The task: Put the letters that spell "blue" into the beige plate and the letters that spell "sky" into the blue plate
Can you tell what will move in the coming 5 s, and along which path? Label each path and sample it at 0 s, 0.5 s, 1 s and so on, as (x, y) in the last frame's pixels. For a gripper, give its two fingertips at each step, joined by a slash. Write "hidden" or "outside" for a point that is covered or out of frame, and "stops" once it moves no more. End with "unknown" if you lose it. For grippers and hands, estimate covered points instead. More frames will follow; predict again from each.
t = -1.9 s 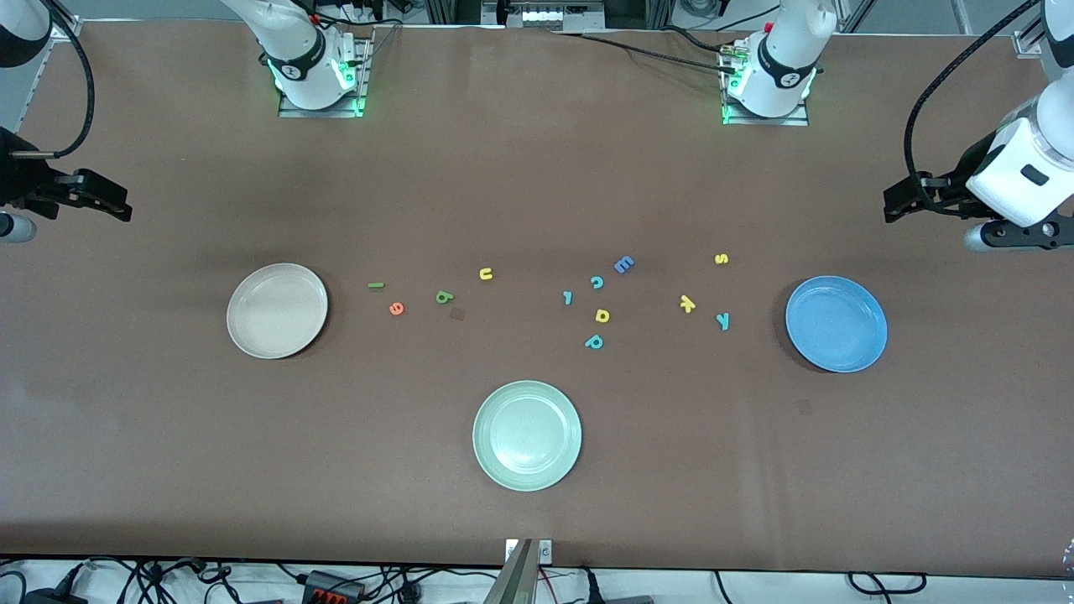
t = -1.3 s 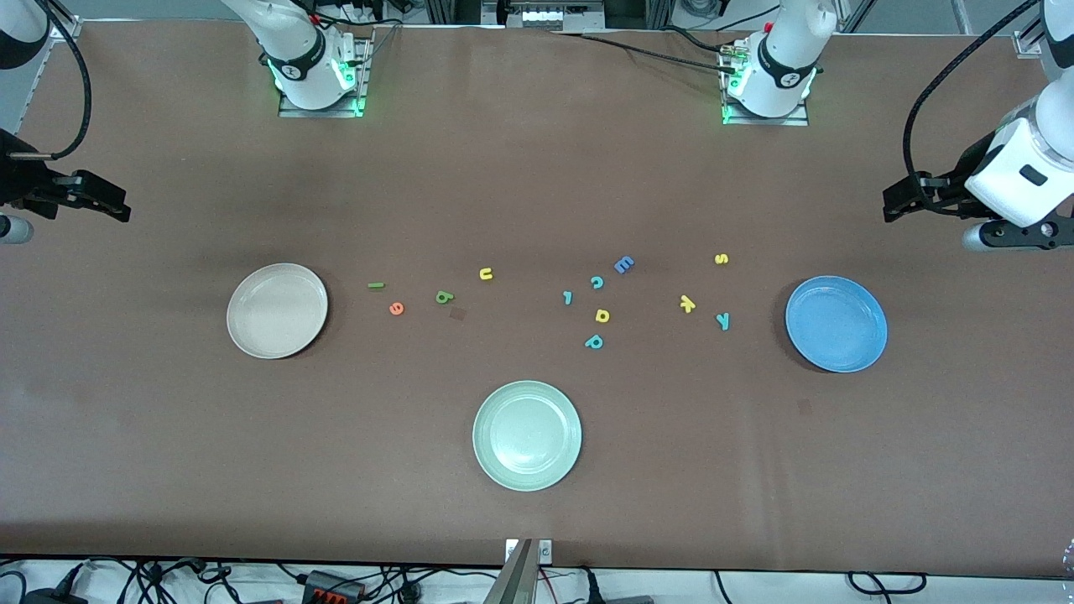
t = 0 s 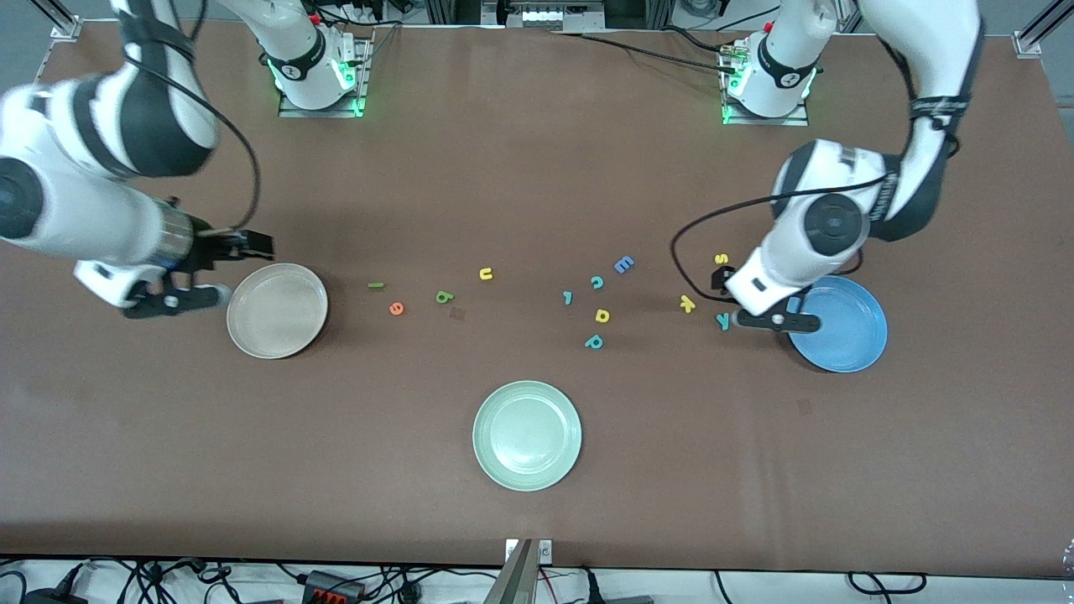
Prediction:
teal letter y: (723, 320) hidden hidden hidden hidden hidden hidden hidden hidden (812, 305) (812, 305)
robot's left gripper: (726, 290)/(775, 294) (718, 308)/(765, 313) (712, 310)/(746, 314) (714, 316)/(741, 319) (718, 318)/(733, 320) (729, 314)/(742, 316) (795, 303)/(808, 307) (815, 298)/(842, 308) (751, 290)/(797, 306) (686, 293)/(731, 289) (666, 300)/(703, 281)
robot's right gripper: (214, 264)/(268, 255) (273, 287)/(321, 272) (309, 293)/(347, 264) (345, 290)/(371, 253) (354, 297)/(366, 269) (362, 299)/(371, 275) (367, 298)/(375, 275) (375, 298)/(382, 277) (377, 294)/(381, 281) (378, 290)/(379, 286) (367, 296)/(368, 292)

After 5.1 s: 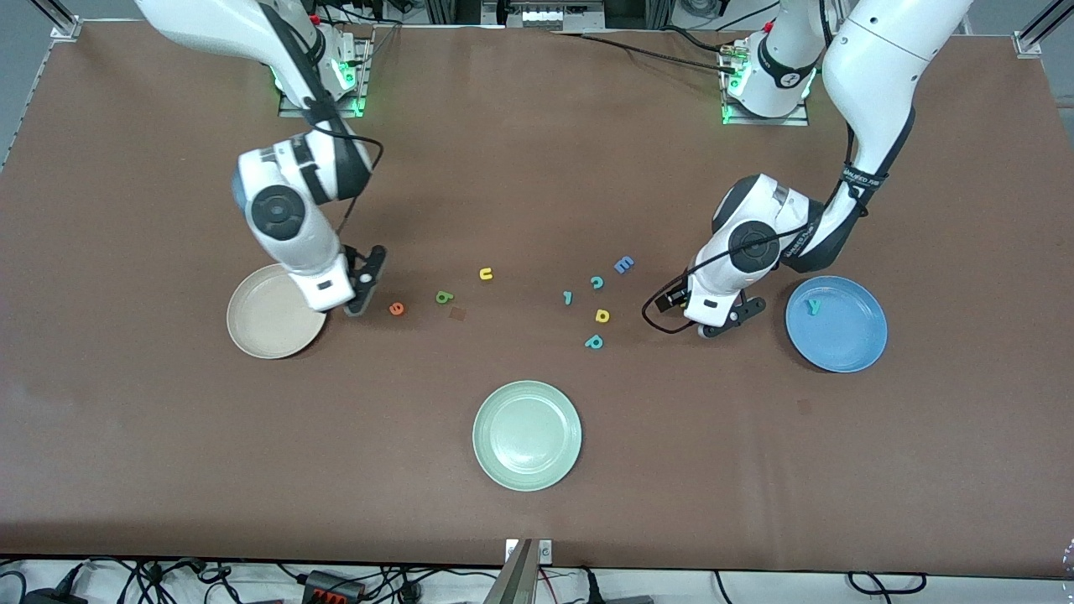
orange letter e: (396, 309) (396, 309) (396, 309) (396, 309) hidden (396, 309) (396, 309) (396, 309) hidden (307, 300) (307, 303)
robot's left gripper: (666, 303)/(702, 283) (672, 305)/(694, 293) (678, 309)/(694, 300) (685, 310)/(694, 305) (725, 303)/(737, 300) (806, 306)/(819, 309) (817, 316)/(840, 326) (763, 282)/(807, 297) (712, 252)/(755, 258) (704, 251)/(744, 256) (709, 253)/(731, 256)
robot's right gripper: (344, 296)/(346, 292) (282, 301)/(285, 298) (274, 322)/(292, 299) (313, 326)/(349, 295) (357, 315)/(399, 297) (378, 310)/(420, 298) (385, 308)/(417, 299) (389, 309)/(410, 303) (385, 314)/(398, 311) (313, 312)/(327, 312) (290, 297)/(306, 297)

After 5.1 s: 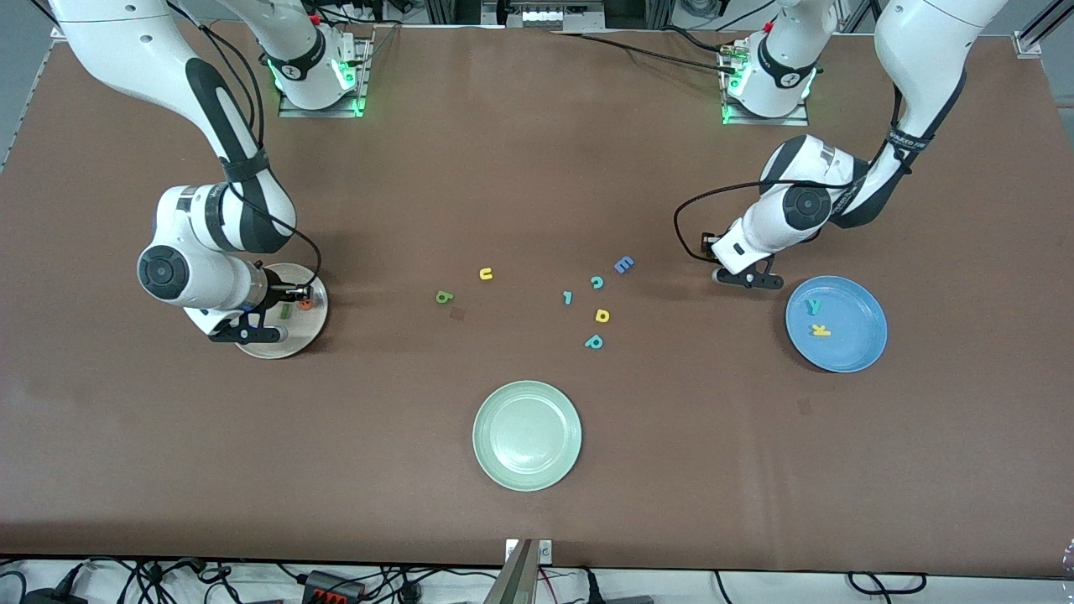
robot's left gripper: (709, 253)/(730, 255) (710, 253)/(727, 255) (714, 255)/(725, 257) (726, 266)/(738, 267) (797, 288)/(810, 291) (846, 300)/(864, 306) (832, 288)/(884, 308) (862, 266)/(926, 287) (868, 250)/(938, 267) (886, 241)/(959, 248) (911, 228)/(977, 229)
robot's right gripper: (286, 297)/(307, 297) (293, 311)/(337, 307) (372, 309)/(416, 295) (399, 303)/(433, 275) (417, 309)/(445, 278) (424, 306)/(440, 286) (429, 309)/(443, 291) (433, 308)/(446, 291) (437, 305)/(444, 295) (396, 313)/(405, 304) (271, 309)/(283, 303)

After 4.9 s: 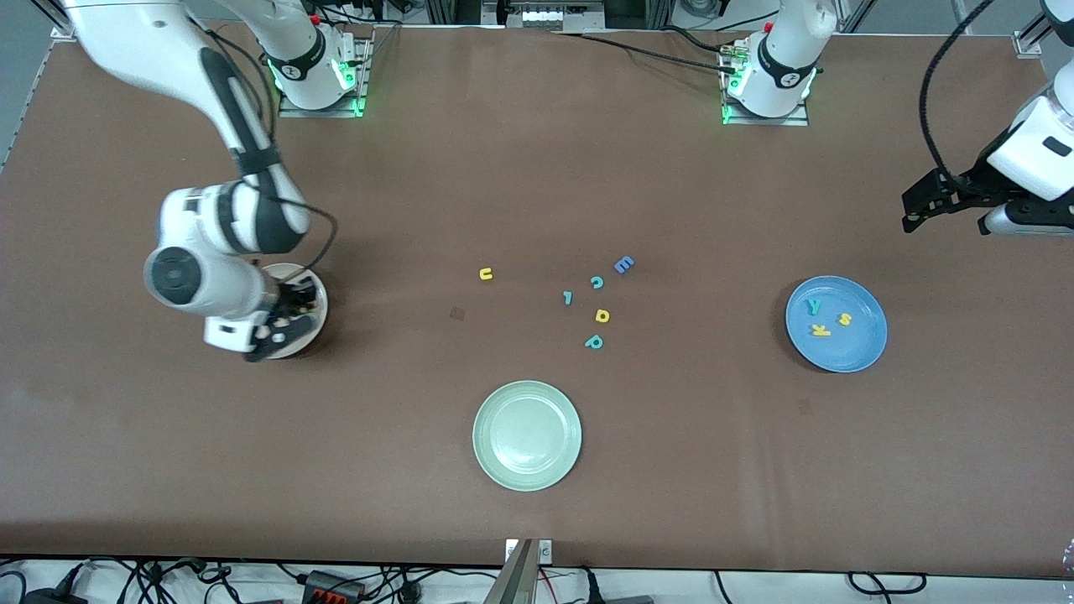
robot's right gripper: (293, 312)/(305, 305) (260, 301)/(272, 296) (242, 314)/(274, 302) (327, 316)/(371, 302) (409, 289)/(454, 280) (455, 274)/(497, 270) (471, 269)/(500, 266) (474, 272)/(498, 270) (477, 275)/(498, 273) (479, 276)/(495, 275) (478, 279)/(490, 278)

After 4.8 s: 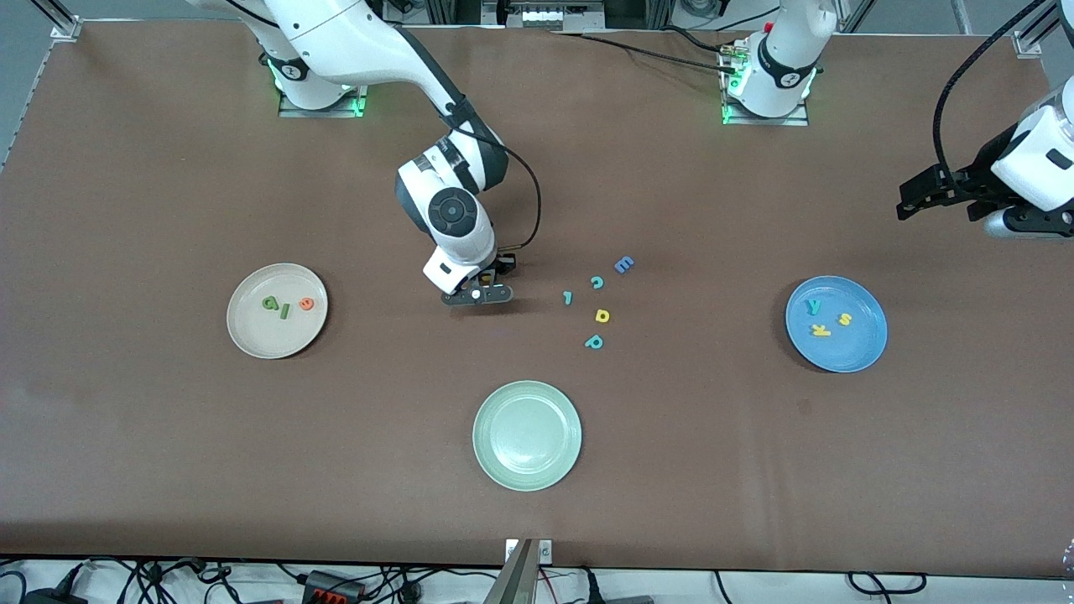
yellow letter u: (485, 273) hidden hidden (289, 300) (293, 297) stops
robot's left gripper: (901, 214)/(966, 215) (900, 216)/(965, 217) (899, 217)/(963, 218) (895, 218)/(959, 220) (890, 228)/(953, 230) (885, 229)/(947, 233) (908, 230)/(970, 234) (905, 232)/(967, 236) (900, 232)/(962, 236) (875, 223)/(945, 230) (878, 215)/(945, 221)
robot's right gripper: (480, 277)/(492, 275) (445, 292)/(458, 292) (310, 301)/(324, 300) (270, 295)/(283, 293) (255, 297)/(290, 293) (182, 295)/(234, 296) (96, 284)/(156, 288) (16, 259)/(79, 265) (32, 242)/(98, 247) (40, 207)/(105, 212) (42, 209)/(107, 214)

